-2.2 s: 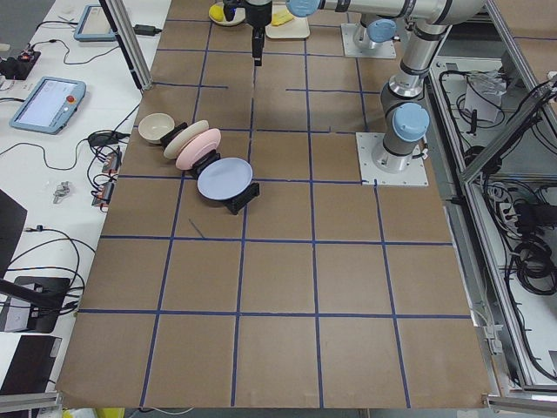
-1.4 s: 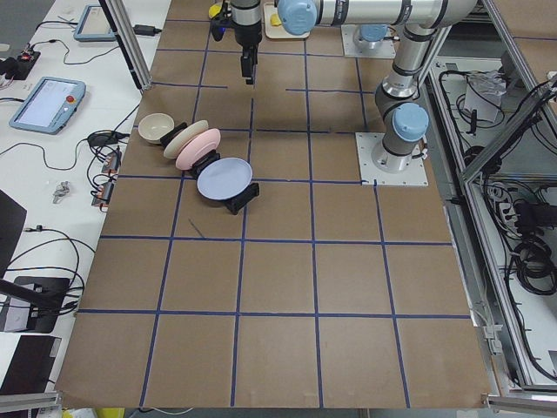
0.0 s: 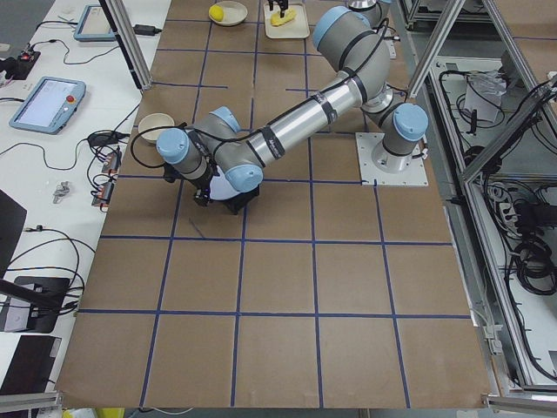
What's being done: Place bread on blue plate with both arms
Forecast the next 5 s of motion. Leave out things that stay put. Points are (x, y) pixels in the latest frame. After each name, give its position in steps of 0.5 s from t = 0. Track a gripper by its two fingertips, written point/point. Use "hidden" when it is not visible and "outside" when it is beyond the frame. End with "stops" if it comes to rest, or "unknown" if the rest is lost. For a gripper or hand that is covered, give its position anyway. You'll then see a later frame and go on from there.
blue plate: (225, 179) hidden hidden hidden hidden (229, 159) (246, 129) (253, 100) (251, 82) (246, 75) (247, 76)
yellow bread: (283, 17) (286, 14) (288, 12) (286, 9) (282, 6) (279, 3) (277, 3) (277, 4) (277, 5) (277, 5) (275, 10)
robot's left gripper: (211, 200)/(218, 176) (218, 210)/(222, 186) (221, 201)/(223, 191) (219, 196)/(220, 193) (219, 192)/(219, 189) (227, 179)/(227, 177) (247, 151)/(247, 149) (257, 117)/(258, 115) (253, 95)/(253, 93) (247, 89)/(247, 87) (248, 89)/(248, 87)
robot's right gripper: (282, 17)/(273, 10) (283, 16)/(278, 12) (284, 9)/(284, 9) (287, 7)/(287, 6) (282, 0)/outside outside stops

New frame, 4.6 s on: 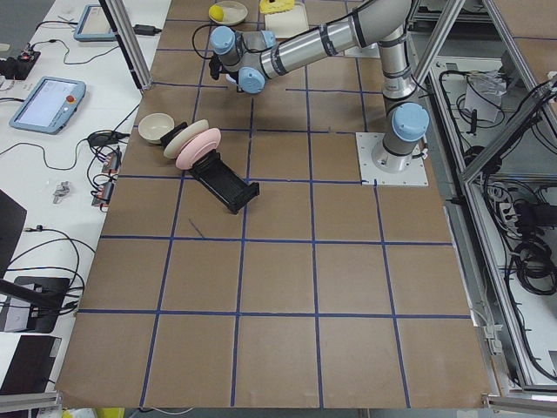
yellow bread: (277, 5) (274, 11) (272, 17) (268, 26) (257, 45) (246, 64) (243, 70) stops
robot's left gripper: (247, 88)/(247, 86) (248, 90)/(248, 89) (247, 95)/(247, 88) (247, 102)/(246, 84) (256, 99)/(256, 81) (263, 81)/(263, 63) (260, 77)/(260, 59) stops
robot's right gripper: (273, 2)/(273, 2) (274, 3)/(273, 3) (273, 8)/(272, 7) (264, 25)/(263, 24) (258, 49)/(255, 47) (257, 55)/(251, 50) (261, 31)/(252, 22) (263, 6)/outside outside stops

